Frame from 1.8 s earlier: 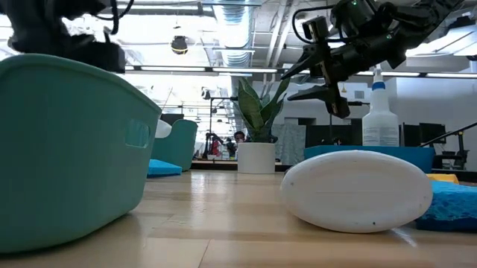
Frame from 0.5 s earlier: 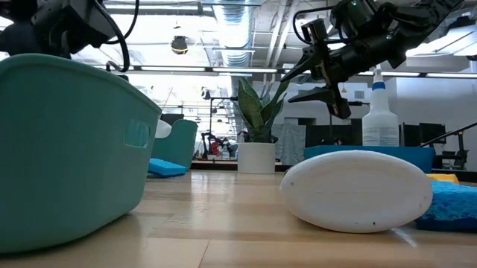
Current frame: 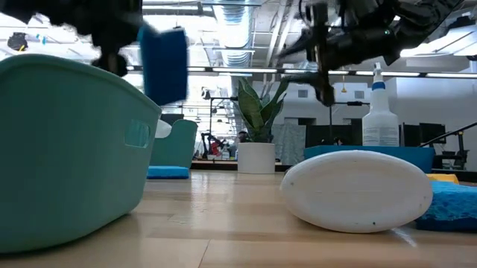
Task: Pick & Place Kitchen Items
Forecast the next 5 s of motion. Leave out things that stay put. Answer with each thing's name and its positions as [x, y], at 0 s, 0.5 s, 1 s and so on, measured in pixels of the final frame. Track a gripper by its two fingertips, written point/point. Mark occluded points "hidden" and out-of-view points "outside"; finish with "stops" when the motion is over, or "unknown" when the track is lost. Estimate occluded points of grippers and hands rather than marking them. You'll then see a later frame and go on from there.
blue sponge: [164, 65] [213, 1] hidden hidden hidden hidden hidden hidden hidden [240, 2] hidden
robot's left gripper: [167, 34]/[167, 34] outside outside outside outside outside [203, 6]/outside [198, 12]/outside [217, 15]/outside [224, 0]/outside outside
robot's right gripper: [272, 56]/[275, 75] outside outside outside outside outside outside outside outside outside/[248, 0] outside/[244, 22]

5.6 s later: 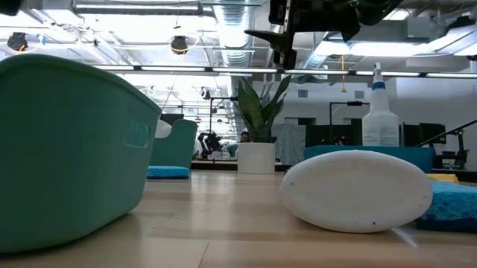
blue sponge: hidden hidden hidden [46, 18] [47, 32] [46, 50] [46, 70] [40, 91] [41, 93] [41, 100] hidden

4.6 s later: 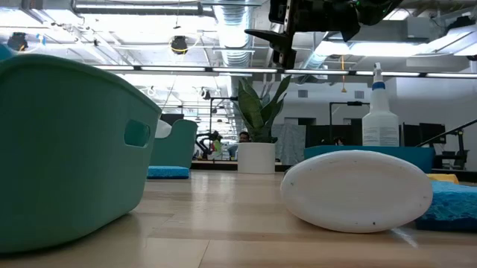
green plastic basket: [72, 150] [72, 150] [63, 147] stops
robot's left gripper: outside outside outside outside outside outside outside outside outside outside [98, 43]/outside
robot's right gripper: outside/[244, 30] outside/[244, 28] outside/[243, 27] outside/[242, 22] outside/[242, 22] outside/[243, 27] [246, 7]/[245, 38] stops

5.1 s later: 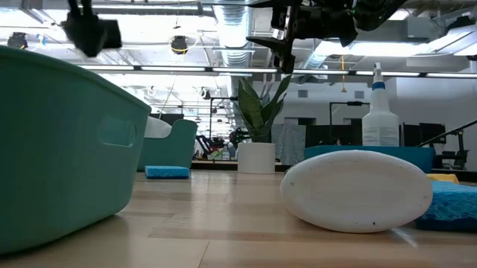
clear spray bottle: hidden hidden hidden hidden hidden hidden [89, 134] [130, 91] [189, 86] [220, 103] [220, 105]
robot's left gripper: [86, 55]/outside [48, 139]/[26, 95] [52, 158]/[35, 116] [52, 164]/[36, 124] [40, 181]/[23, 144] [43, 174]/[36, 158] [125, 119]/[125, 103] [179, 57]/[181, 46] [217, 32]/[219, 21] [239, 45]/[243, 37] [241, 46]/[245, 38]
robot's right gripper: [249, 7]/[246, 37] [250, 6]/[247, 37] [249, 11]/[248, 42] [248, 13]/[247, 43] [248, 15]/[247, 45] [248, 16]/[248, 46] [248, 12]/[247, 43] outside/[243, 26] outside/[241, 7] outside outside

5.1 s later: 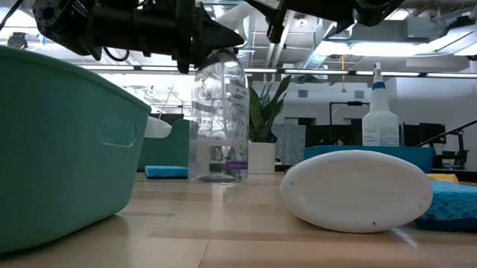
robot's left gripper: [240, 50]/[245, 40] [232, 51]/[242, 33] [205, 59]/[201, 35] [184, 18]/outside outside outside stops
robot's right gripper: outside outside outside outside outside/[261, 1] outside/[244, 10] outside/[259, 16] [236, 9]/[252, 28] [235, 26]/[253, 43] [230, 23]/[248, 40] [218, 2]/[235, 26]

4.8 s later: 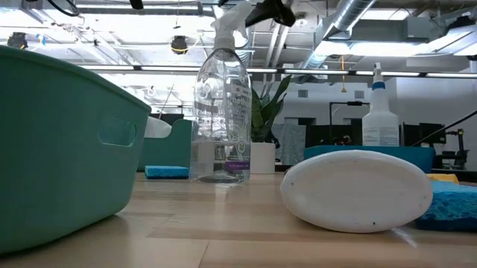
clear spray bottle: [221, 104] [221, 104] [221, 104] [224, 104] [223, 97] [285, 54] [320, 71] [341, 98] [350, 114] [349, 124] [348, 128]
robot's right gripper: [220, 6]/[237, 29] [220, 2]/[236, 25] [218, 19]/[236, 41] [222, 29]/[238, 47] [237, 27]/[243, 33] outside/[288, 1] [314, 11]/[319, 14] [339, 53]/[344, 54] [344, 66]/[349, 66] [342, 90]/[347, 90] [347, 90]/[352, 90]

